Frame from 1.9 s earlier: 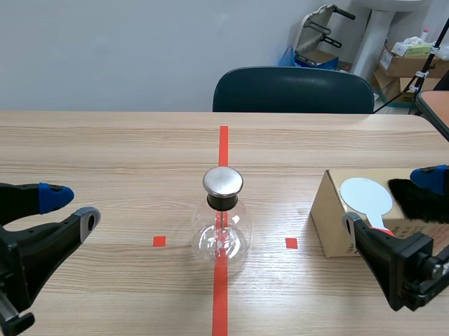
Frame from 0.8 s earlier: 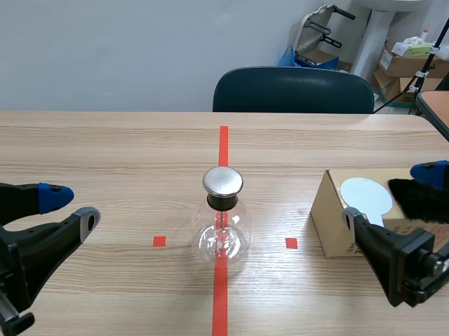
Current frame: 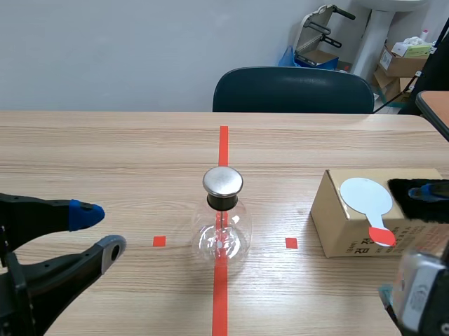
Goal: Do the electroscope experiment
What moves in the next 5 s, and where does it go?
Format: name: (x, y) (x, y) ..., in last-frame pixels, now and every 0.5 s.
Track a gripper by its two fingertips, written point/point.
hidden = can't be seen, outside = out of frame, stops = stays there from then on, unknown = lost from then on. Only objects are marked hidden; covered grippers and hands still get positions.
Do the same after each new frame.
robot's left gripper: (104, 217)/(121, 239) (130, 257)/(141, 291) (146, 264)/(157, 306) (147, 264)/(158, 305) (147, 264)/(158, 306) (147, 264)/(158, 306) (147, 264)/(158, 306) (146, 266)/(158, 307) (146, 266)/(158, 307) (146, 266)/(158, 307) (144, 260)/(157, 300)
robot's right gripper: (383, 293)/(411, 206) (400, 289)/(430, 221) (379, 267)/(408, 212) (362, 253)/(389, 199) (356, 255)/(382, 202) (360, 249)/(379, 209) (368, 231)/(369, 229) stops

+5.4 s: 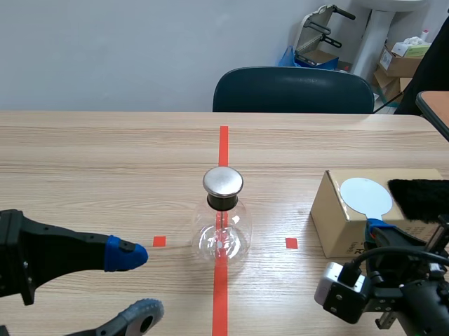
white paddle with red handle: (369, 206) (369, 206) (369, 206) (372, 200) (367, 170) (339, 144) (311, 156) (315, 156) (320, 156) stops
robot's left gripper: (144, 260)/(157, 300) (144, 260)/(157, 300) (144, 260)/(157, 300) (142, 255)/(154, 288) (145, 230)/(145, 230) (148, 241)/(148, 241) (147, 234)/(147, 234) (154, 248)/(154, 248) (166, 254)/(166, 254) stops
robot's right gripper: (369, 231)/(369, 230) (369, 231)/(369, 230) (369, 231)/(369, 230) (369, 231)/(369, 230) (376, 189)/(377, 189) (338, 154)/(339, 153) (310, 182)/(310, 181) (316, 181)/(317, 180) (318, 181)/(318, 180) stops

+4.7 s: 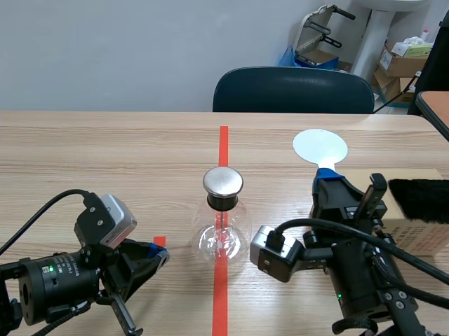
white paddle with red handle: (322, 156) (322, 156) (322, 156) (322, 156) (322, 156) (318, 157) (310, 157) (263, 168) (231, 179) (225, 182) (241, 175)
robot's right gripper: (321, 180)/(321, 179) (321, 180)/(321, 179) (321, 180)/(321, 179) (321, 180)/(321, 179) (321, 180)/(321, 180) (321, 180)/(321, 180) (319, 181)/(319, 180) (270, 192)/(270, 191) (239, 208)/(239, 208) (238, 209)/(238, 208) (250, 202)/(250, 201)

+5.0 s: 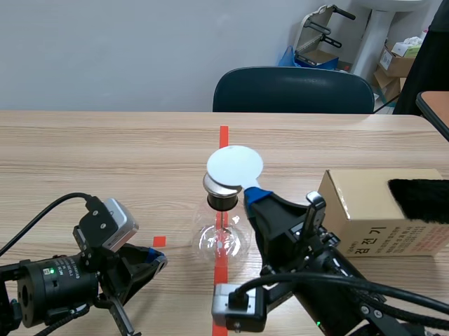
white paddle with red handle: (241, 175) (324, 155) (309, 157) (293, 159) (257, 168) (226, 181) (238, 179) (275, 169) (313, 160) (331, 156) (336, 156)
robot's right gripper: (250, 202)/(250, 201) (321, 180)/(322, 179) (348, 179)/(348, 178) (330, 179)/(331, 178) (266, 194)/(266, 193) (236, 210)/(236, 209) (236, 210)/(236, 209) (241, 207)/(241, 206) (301, 183)/(301, 182) (337, 179)/(338, 178) (337, 179)/(338, 178)

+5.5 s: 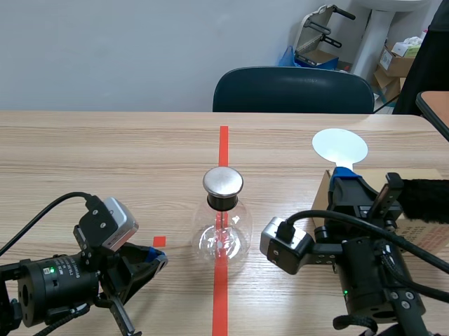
white paddle with red handle: (341, 155) (341, 155) (338, 157) hidden hidden hidden hidden (441, 207) (433, 214) (427, 219) (441, 218)
robot's left gripper: (165, 259)/(165, 259) (165, 259)/(165, 259) (165, 259)/(165, 259) (165, 259)/(165, 259) (162, 251)/(162, 251) (122, 235)/(128, 245) (106, 253)/(110, 289) (88, 240)/(88, 279) (62, 225)/(69, 265) (85, 226)/(86, 277) (91, 216)/(96, 270)
robot's right gripper: (337, 179)/(338, 178) (337, 179)/(338, 178) (337, 179)/(338, 178) (349, 167)/(349, 166) (403, 180)/(404, 179) outside outside outside outside outside outside

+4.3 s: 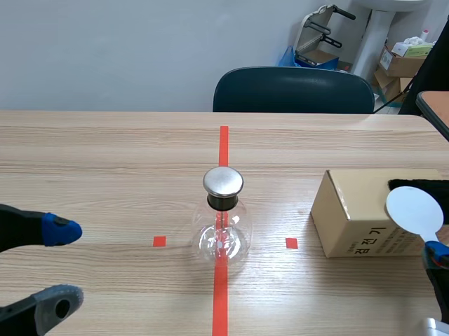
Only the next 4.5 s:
white paddle with red handle: (421, 220) (435, 218) (446, 217) hidden hidden hidden hidden (448, 214) hidden hidden
robot's left gripper: (76, 234)/(78, 282) (92, 221)/(93, 278) (96, 218)/(102, 276) (96, 218)/(102, 276) (97, 222)/(102, 281) (97, 222)/(102, 281) (97, 222)/(103, 282) (96, 219)/(103, 278) stops
robot's right gripper: (435, 254)/(436, 253) outside outside outside (440, 255)/(441, 255) (426, 257)/(427, 256) (438, 255)/(439, 254) outside outside outside

